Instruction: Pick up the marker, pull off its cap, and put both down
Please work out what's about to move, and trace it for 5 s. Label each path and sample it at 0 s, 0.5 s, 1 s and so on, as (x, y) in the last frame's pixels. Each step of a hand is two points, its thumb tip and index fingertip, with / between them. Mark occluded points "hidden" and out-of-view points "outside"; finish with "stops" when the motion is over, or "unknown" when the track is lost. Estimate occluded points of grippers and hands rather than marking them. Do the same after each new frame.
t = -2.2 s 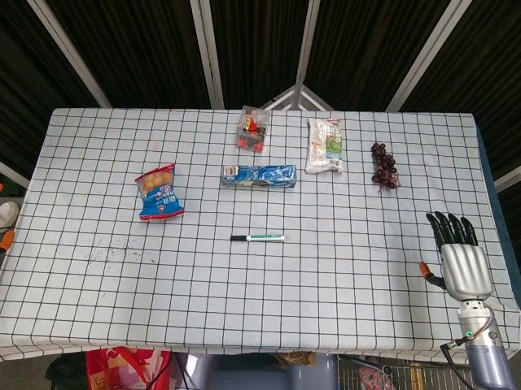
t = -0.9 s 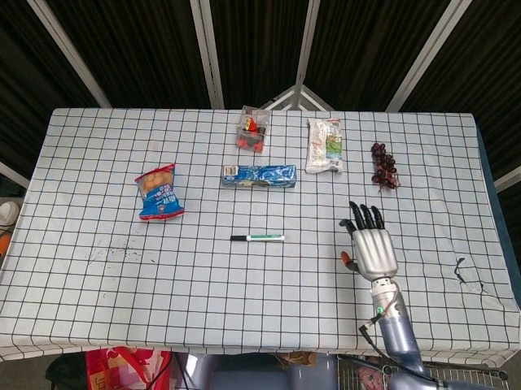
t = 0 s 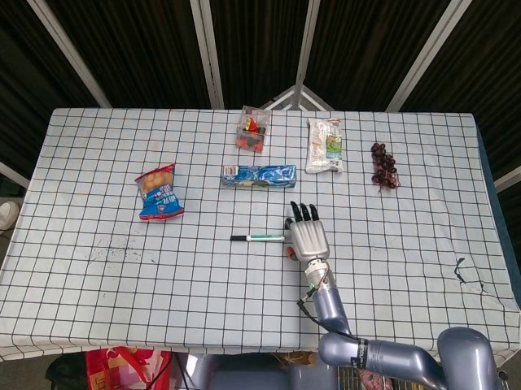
right robot hand: (289, 249)/(287, 228) (278, 247)/(276, 226) (273, 246)/(271, 230) (270, 245)/(268, 231) (268, 243)/(267, 233) (267, 242)/(266, 233) (266, 241)/(265, 234) (266, 241)/(265, 234) (264, 242)/(263, 235) (261, 245)/(260, 238) (260, 245)/(259, 237)

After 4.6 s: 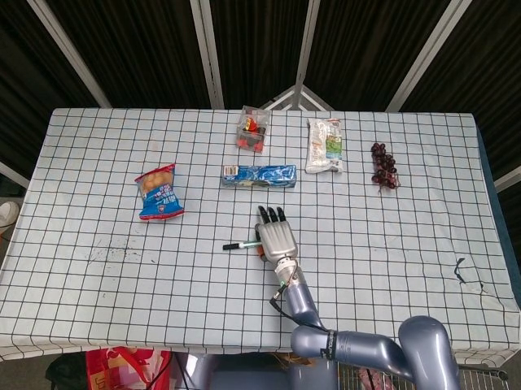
green and white marker: (256, 244) (256, 241) (259, 230) (253, 227) (244, 228) (239, 230) stops
black marker cap: (231, 246) (230, 243) (230, 232) (222, 229) (214, 231) (209, 233) stops
left robot hand: outside outside (43, 227)/(35, 183) (82, 229)/(81, 189) (137, 236)/(143, 206) (174, 242)/(182, 220) (192, 244)/(199, 227) (201, 244)/(207, 231) (203, 243)/(208, 231) stops
right robot hand: (260, 247)/(259, 240) (260, 244)/(260, 236) (263, 234)/(263, 225) (257, 232)/(257, 222) (249, 233)/(248, 224) (244, 234)/(243, 225) stops

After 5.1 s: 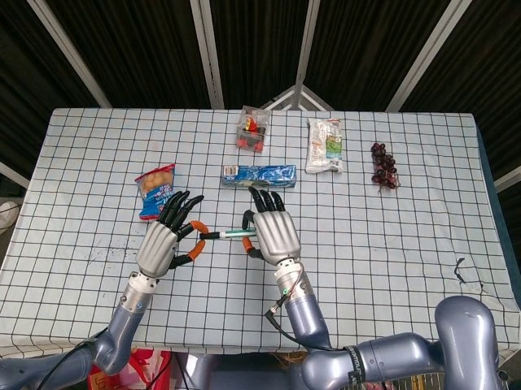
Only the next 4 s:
green and white marker: (241, 233) (239, 234) (240, 234) (242, 232) (253, 229) (274, 233) (285, 246) (280, 241) (279, 238)
black marker cap: (210, 236) (208, 236) (209, 236) (203, 236) (179, 233) (149, 227) (158, 228) stops
left robot hand: (204, 241)/(206, 232) (203, 241)/(207, 230) (203, 241)/(205, 233) (197, 241)/(199, 233) (173, 237)/(176, 229) (137, 230)/(140, 221) (136, 235)/(137, 206) (104, 231)/(96, 191) (31, 232)/(18, 187)
right robot hand: (246, 237)/(245, 228) (243, 238)/(243, 230) (245, 238)/(243, 230) (249, 236)/(247, 227) (259, 234)/(258, 225) (278, 238)/(278, 229) (289, 250)/(288, 243) (286, 255)/(287, 219) (335, 239)/(339, 197)

